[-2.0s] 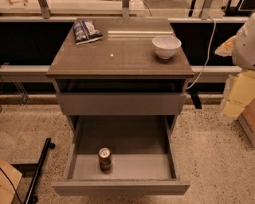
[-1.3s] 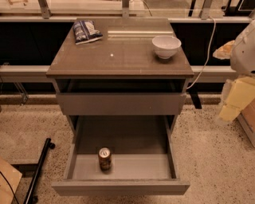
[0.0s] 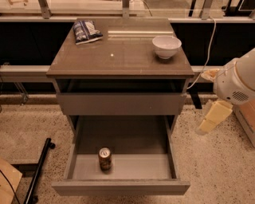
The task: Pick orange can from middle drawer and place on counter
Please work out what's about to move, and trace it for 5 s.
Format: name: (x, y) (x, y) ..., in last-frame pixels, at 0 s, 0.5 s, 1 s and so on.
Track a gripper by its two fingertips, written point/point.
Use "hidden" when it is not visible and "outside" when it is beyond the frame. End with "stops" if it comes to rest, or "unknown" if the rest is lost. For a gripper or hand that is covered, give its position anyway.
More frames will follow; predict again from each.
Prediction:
robot gripper with yellow fingers: (199, 132)/(202, 75) (185, 139)/(194, 86) (171, 141)/(182, 94) (167, 142)/(179, 96) (156, 144)/(168, 101) (142, 147)/(153, 106) (130, 149)/(138, 110) (128, 149)/(137, 111) (123, 152)/(131, 115) (115, 155)/(123, 121) (109, 161)/(116, 128)

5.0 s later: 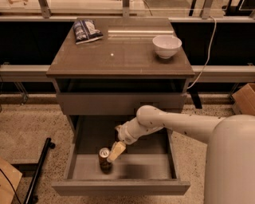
orange can: (105, 159) (105, 159) (105, 159) (106, 157) (110, 154) (120, 147) (132, 139) (147, 123) (157, 98) (167, 72) (168, 58)
robot gripper with yellow fingers: (109, 161)/(116, 128) (102, 166)/(109, 136) (97, 167)/(103, 141) (98, 161)/(102, 146) (102, 156)/(106, 145) (112, 149)/(115, 137) (124, 141)/(127, 129) (138, 126)/(141, 112) (146, 101)/(150, 85) (155, 76)/(159, 59) (156, 61)/(161, 45)

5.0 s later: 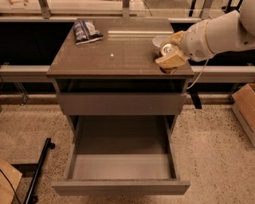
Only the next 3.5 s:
orange can: (168, 58) (161, 48) (151, 43) (142, 46) (135, 48) (133, 50) (133, 51) (118, 133)
robot gripper with yellow fingers: (156, 61)/(161, 45) (149, 50)/(154, 35) (141, 43)/(146, 29) (132, 46)/(137, 32) (126, 48)/(131, 34) (123, 50)/(129, 35) (123, 55)/(127, 34) (124, 61)/(132, 29)

